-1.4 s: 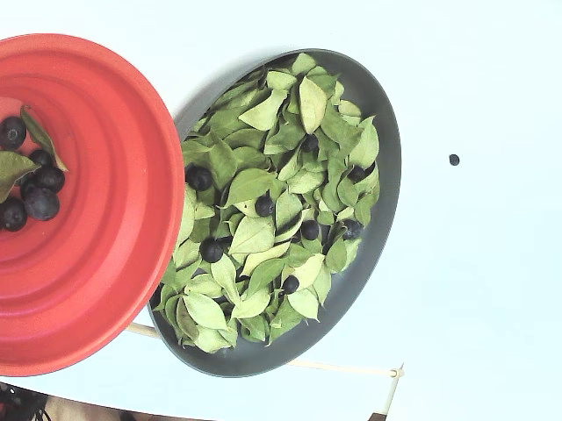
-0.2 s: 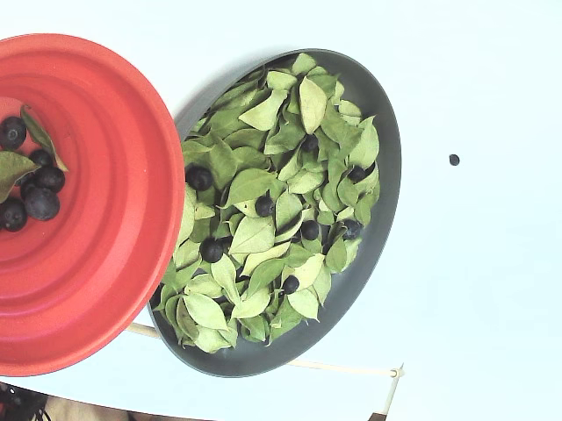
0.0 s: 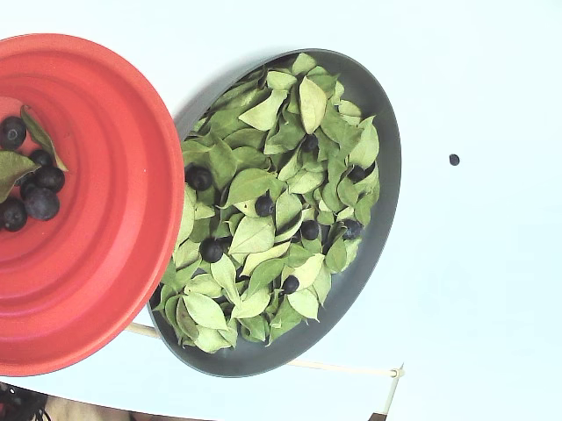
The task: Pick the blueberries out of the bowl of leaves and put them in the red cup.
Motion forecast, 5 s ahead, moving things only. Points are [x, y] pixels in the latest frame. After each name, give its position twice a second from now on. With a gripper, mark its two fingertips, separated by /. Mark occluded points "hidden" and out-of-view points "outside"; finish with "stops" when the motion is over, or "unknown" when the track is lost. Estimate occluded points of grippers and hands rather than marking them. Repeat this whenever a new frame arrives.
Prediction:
gripper: outside outside outside outside outside outside outside outside [374, 399]/[368, 393] [346, 375]/[337, 369] [316, 350]/[306, 345]

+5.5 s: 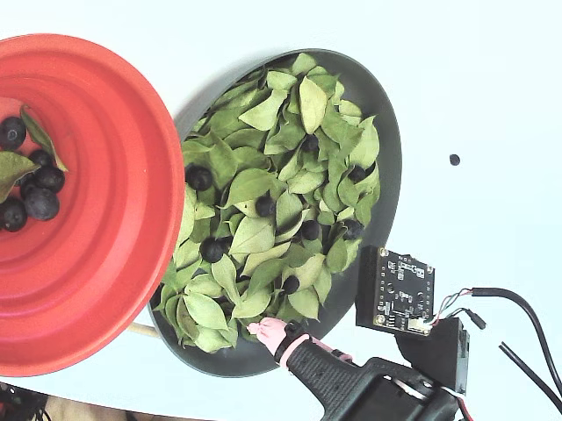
dark blueberry: [212, 250] [212, 250] [212, 250] [212, 250] [212, 250] [211, 249] [212, 245] [214, 243] [214, 241] stops
gripper: [290, 335]/[278, 330] [271, 324]/[259, 318] [250, 315]/[238, 309] [238, 299]/[226, 293] [231, 277]/[219, 269] [226, 266]/[214, 257] [223, 259]/[212, 250] [226, 258]/[214, 248] [233, 251]/[221, 242] [223, 254]/[213, 246] [222, 255]/[216, 251]

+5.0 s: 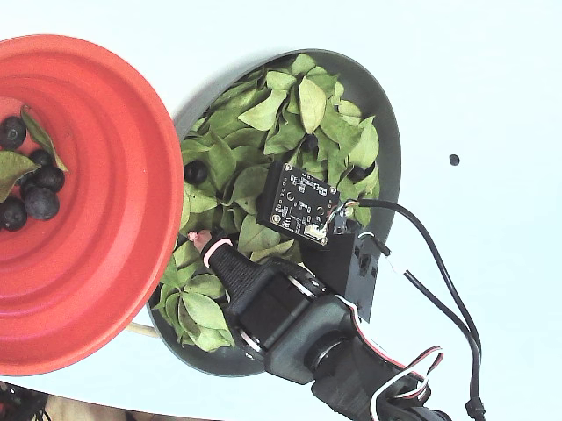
dark blueberry: [213, 238] [207, 251] [221, 253] [234, 265] [257, 271] [271, 275] [258, 279] [227, 288] [193, 289] [153, 275] [68, 213]
gripper: [222, 255]/[216, 251] [220, 265]/[215, 261] [235, 261]/[230, 257] [239, 274]/[233, 270] [262, 277]/[256, 274] [274, 277]/[267, 274] [274, 274]/[266, 272] [235, 282]/[226, 282] [210, 277]/[200, 277] [168, 269]/[156, 268] [159, 266]/[122, 262]

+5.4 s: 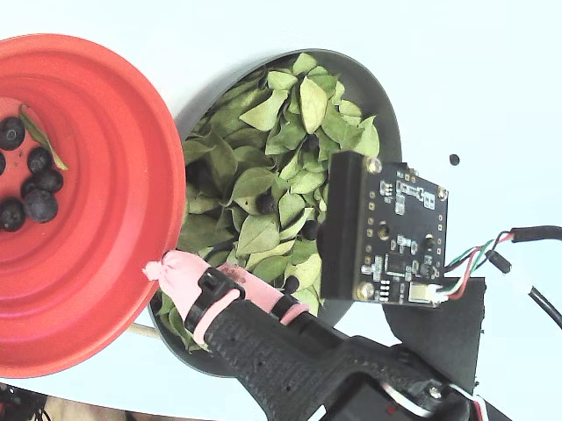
gripper: [215, 263]/[191, 257] [239, 277]/[219, 273] [271, 279]/[254, 276] [316, 268]/[302, 264] [317, 260]/[304, 256] [304, 246]/[292, 241] [301, 231]/[289, 226] [300, 229]/[288, 222] [293, 223]/[281, 217] [292, 215]/[281, 207] [283, 215]/[272, 208]

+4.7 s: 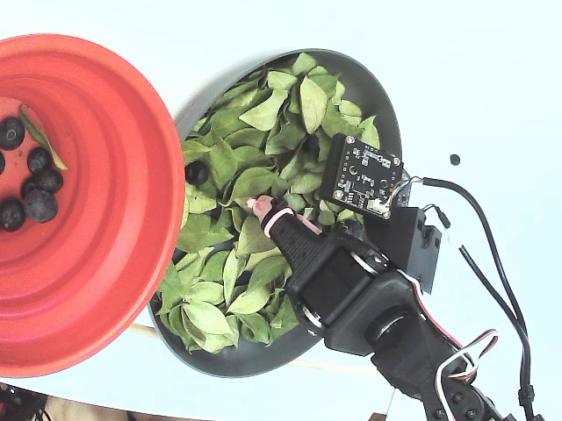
dark blueberry: [268, 203] [270, 200] [260, 198] [261, 199] [265, 201] [269, 203] [275, 206] [285, 216] [293, 224] [302, 231] [302, 237]
gripper: [290, 215]/[278, 208] [284, 211]/[273, 204] [270, 209]/[259, 202] [270, 209]/[262, 204] [268, 210]/[264, 208] [268, 209]/[268, 209] [277, 213]/[276, 212] [283, 225]/[283, 224] [293, 232]/[293, 232] [301, 240]/[301, 240] [299, 249]/[298, 249]

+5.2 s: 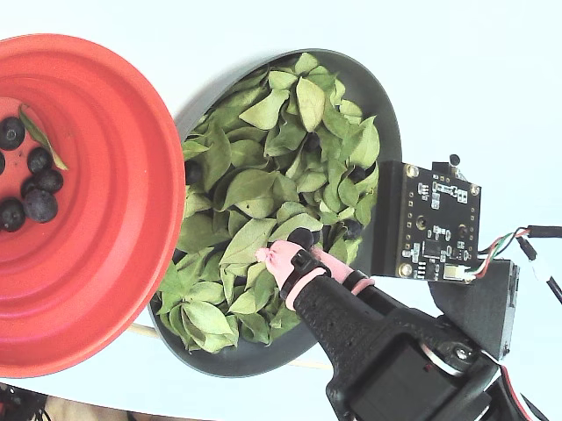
dark blueberry: [300, 239] [267, 255] [223, 275] [180, 288] [137, 297] hidden hidden hidden hidden hidden hidden
gripper: [296, 250]/[296, 249] [268, 262]/[267, 262] [231, 281]/[230, 281] [180, 304]/[178, 304] [158, 303]/[155, 303] [152, 296]/[118, 300] [211, 286]/[187, 287] [259, 279]/[240, 278] [297, 255]/[282, 253] [269, 256]/[255, 254] [242, 250]/[227, 247]

